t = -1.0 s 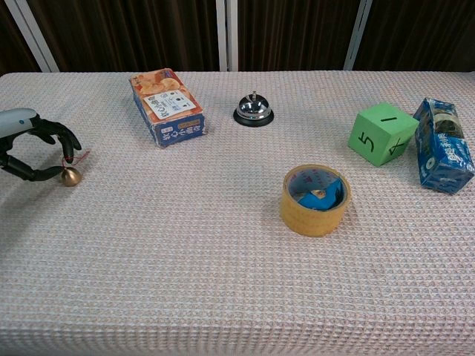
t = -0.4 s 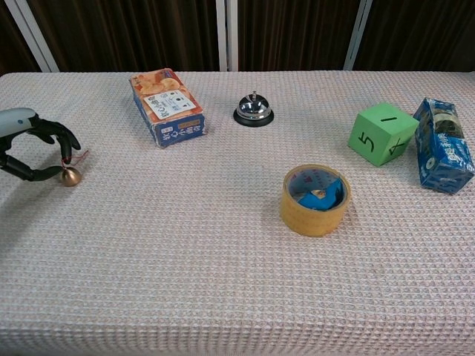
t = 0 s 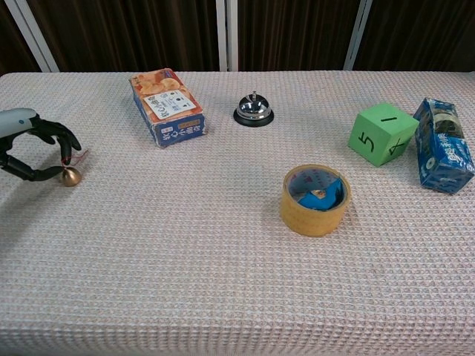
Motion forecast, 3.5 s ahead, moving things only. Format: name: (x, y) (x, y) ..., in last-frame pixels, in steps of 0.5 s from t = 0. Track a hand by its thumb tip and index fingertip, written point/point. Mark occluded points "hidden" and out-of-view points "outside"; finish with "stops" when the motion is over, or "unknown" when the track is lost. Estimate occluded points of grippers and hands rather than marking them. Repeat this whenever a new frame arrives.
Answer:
small brass bell with red string: (70, 177) (70, 177) (69, 166) (62, 143) (27, 107) (46, 126) (64, 170) (68, 176)
left robot hand: (62, 169)/(66, 163) (62, 170)/(65, 165) (61, 159)/(63, 155) (54, 135)/(54, 132) (15, 98)/(17, 94) (34, 116)/(36, 113) (56, 162)/(57, 159) (62, 169)/(63, 165)

